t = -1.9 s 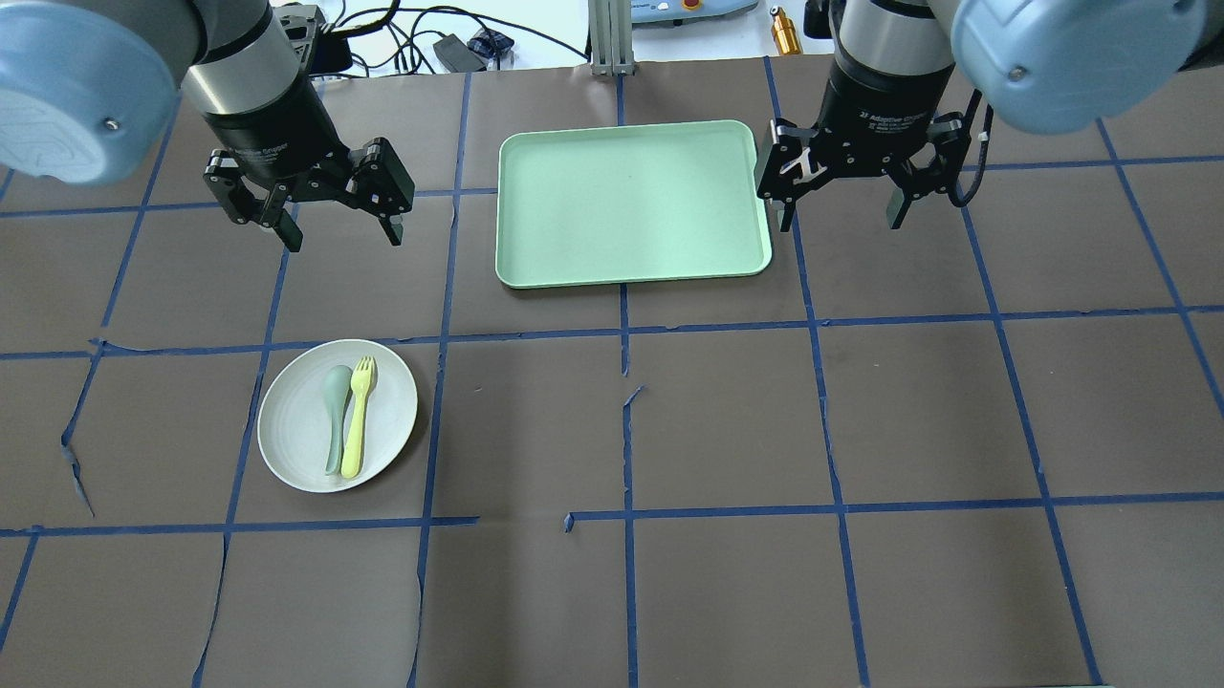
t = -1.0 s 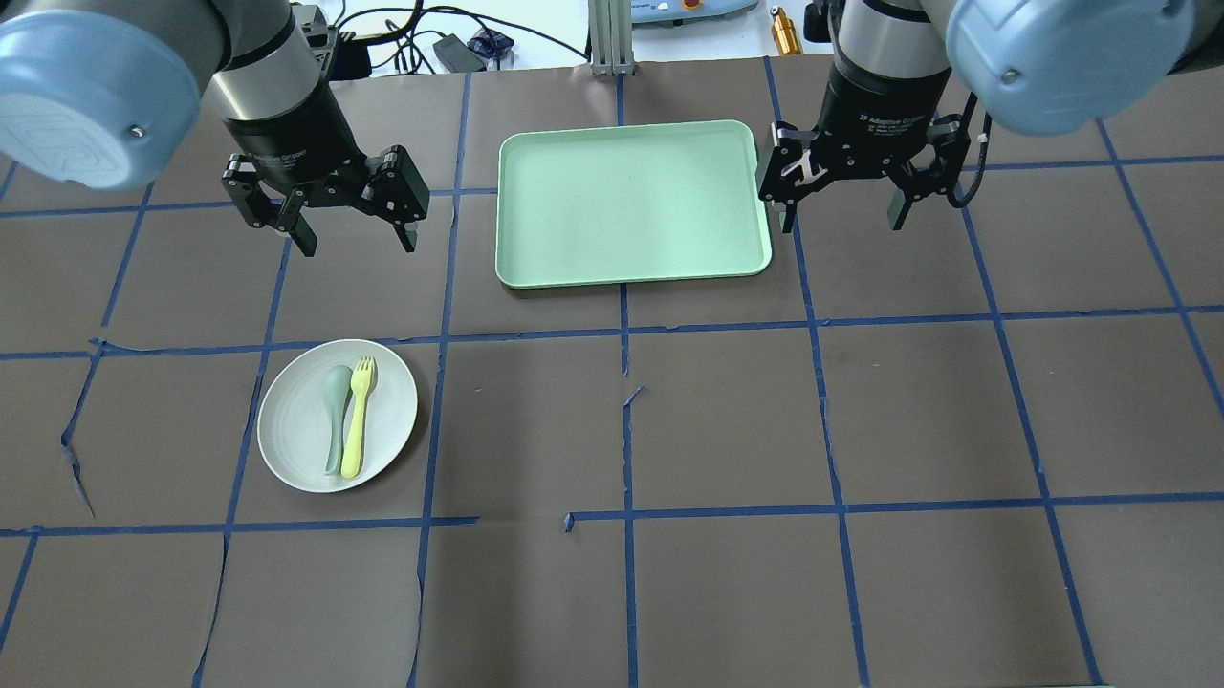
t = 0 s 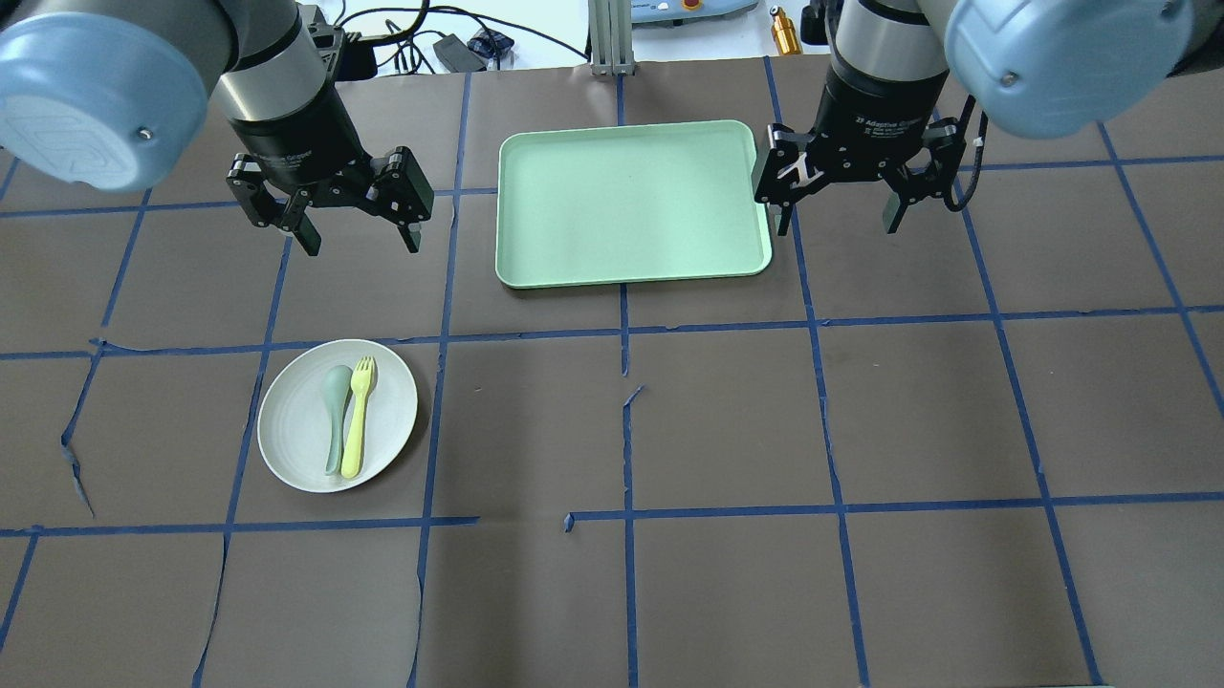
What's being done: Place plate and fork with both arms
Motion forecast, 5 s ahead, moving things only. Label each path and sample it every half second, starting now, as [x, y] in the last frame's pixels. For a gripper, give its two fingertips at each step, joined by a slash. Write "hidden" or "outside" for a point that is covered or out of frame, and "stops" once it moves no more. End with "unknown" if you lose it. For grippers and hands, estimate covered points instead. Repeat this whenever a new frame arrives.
robot's left gripper: [322, 250]/[413, 246] [326, 251]/[418, 245] [328, 252]/[419, 246] [336, 252]/[427, 248] [336, 253]/[427, 250] [320, 253]/[413, 249] [305, 266]/[396, 263] [220, 292]/[306, 283] [200, 355]/[272, 352] [237, 400]/[295, 398] [247, 418]/[289, 421]
robot's right gripper: [786, 228]/[884, 226] [785, 230]/[883, 229] [785, 231]/[883, 229] [784, 231]/[882, 230] [784, 232]/[882, 230] [786, 232]/[884, 230] [785, 232]/[882, 231] [781, 241]/[876, 240] [780, 252]/[874, 252] [780, 264]/[873, 265] [780, 268]/[874, 269]

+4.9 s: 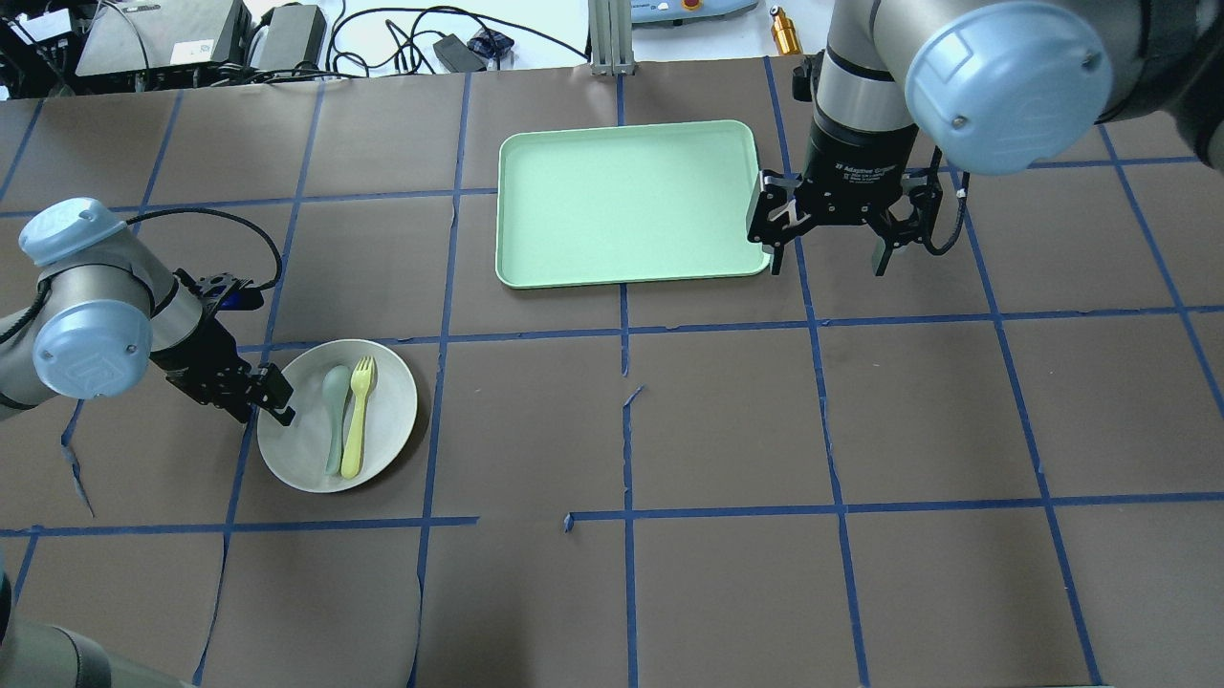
white round plate: [339, 415] [333, 408] [352, 341] [418, 241] [553, 183] [621, 180] [627, 190] [632, 201] stops
yellow plastic fork: [358, 417] [351, 411] [371, 345] [436, 246] [562, 190] [627, 187] [634, 197] [640, 207] stops
pale green spoon: [335, 415] [329, 406] [349, 344] [415, 250] [543, 197] [608, 194] [615, 203] [621, 211] stops
robot's left gripper: [247, 417]/[294, 418] [261, 413]/[267, 414] [269, 358]/[272, 358] [344, 255]/[347, 254] [501, 192]/[503, 191] [559, 203]/[562, 202] [563, 216]/[575, 211] [512, 194]/[557, 180] [392, 197]/[458, 189] [333, 216]/[401, 207] [331, 224]/[398, 215]
robot's right gripper: [780, 268]/[873, 269] [784, 267]/[877, 267] [789, 262]/[882, 262] [790, 262]/[883, 262] [782, 264]/[875, 265] [779, 265]/[873, 266] [778, 260]/[871, 262] [761, 208]/[849, 211] [704, 148]/[777, 154] [669, 169]/[713, 170] [650, 195]/[683, 195]

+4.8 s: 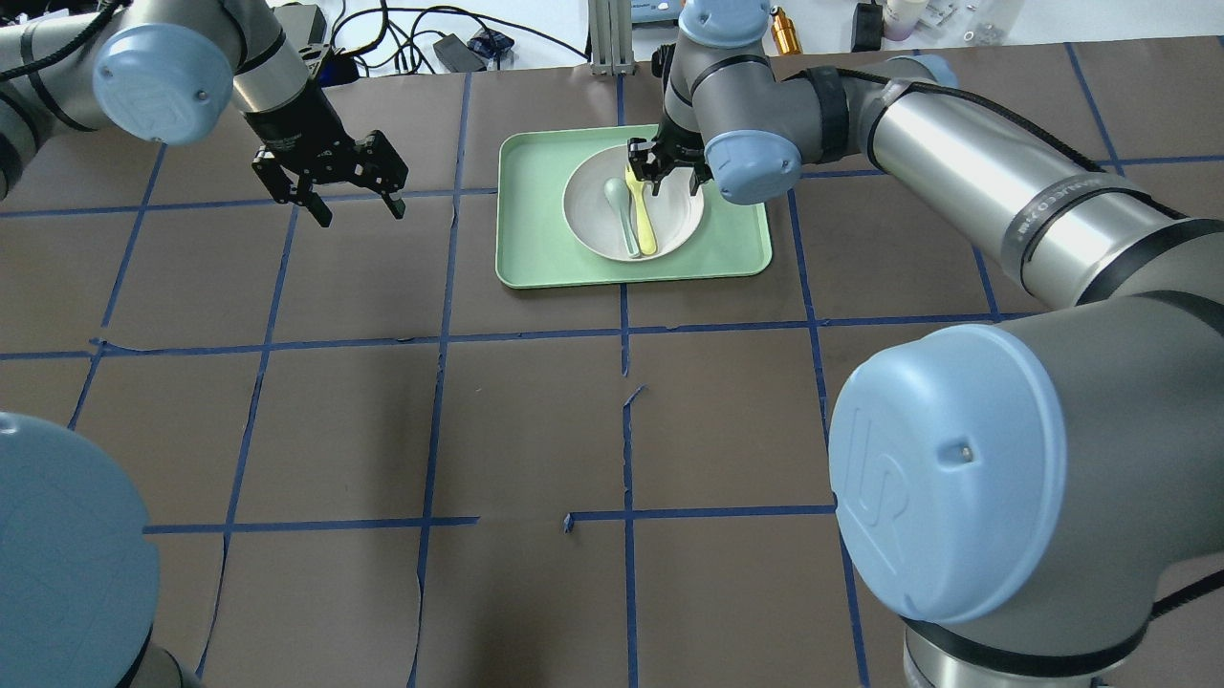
yellow plastic fork: [641, 208] [641, 208] [641, 208] [642, 207] [649, 203] [662, 184] [699, 161] [719, 184] [727, 195] stops
robot's left gripper: [331, 223]/[399, 215] [330, 223]/[398, 215] [330, 216]/[397, 207] [330, 213]/[397, 205] [331, 213]/[398, 205] [330, 211]/[397, 203] [331, 212]/[398, 204] [338, 214]/[406, 206] [333, 208]/[402, 200] [304, 206]/[381, 197] [292, 240]/[377, 229]
robot's right gripper: [658, 189]/[693, 189] [646, 202]/[678, 202] [639, 212]/[670, 212] [638, 215]/[666, 215] [647, 212]/[658, 212] [650, 187]/[661, 187] [697, 166]/[709, 166] [714, 191]/[725, 191] [704, 180]/[753, 182] [739, 173]/[816, 171] [775, 190]/[871, 183]

